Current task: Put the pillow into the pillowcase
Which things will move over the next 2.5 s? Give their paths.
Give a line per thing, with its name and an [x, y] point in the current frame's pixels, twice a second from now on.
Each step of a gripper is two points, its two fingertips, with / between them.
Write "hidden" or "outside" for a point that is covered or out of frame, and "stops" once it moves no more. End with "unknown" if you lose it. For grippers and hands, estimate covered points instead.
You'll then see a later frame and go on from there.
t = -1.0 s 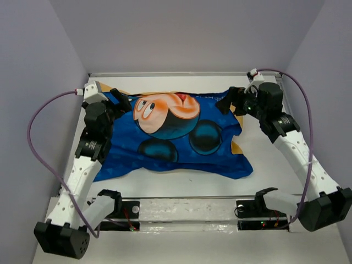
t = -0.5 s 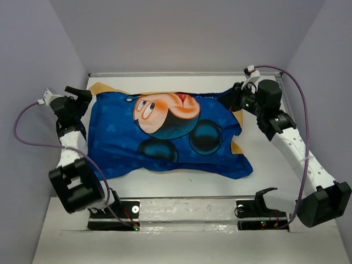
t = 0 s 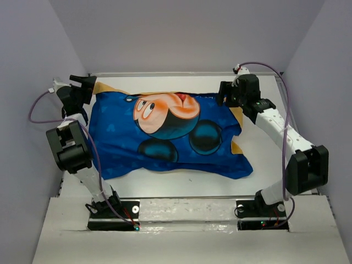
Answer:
robot's left gripper: [92, 89]/[95, 77] [95, 68]/[96, 56] [82, 65]/[91, 53] [81, 53]/[96, 42] [93, 80]/[112, 76] [89, 95]/[113, 103]
robot's right gripper: [217, 98]/[229, 98] [231, 91]/[247, 90] [244, 79]/[257, 81] [223, 103]/[239, 102] [250, 76]/[266, 79] [268, 93]/[289, 86]

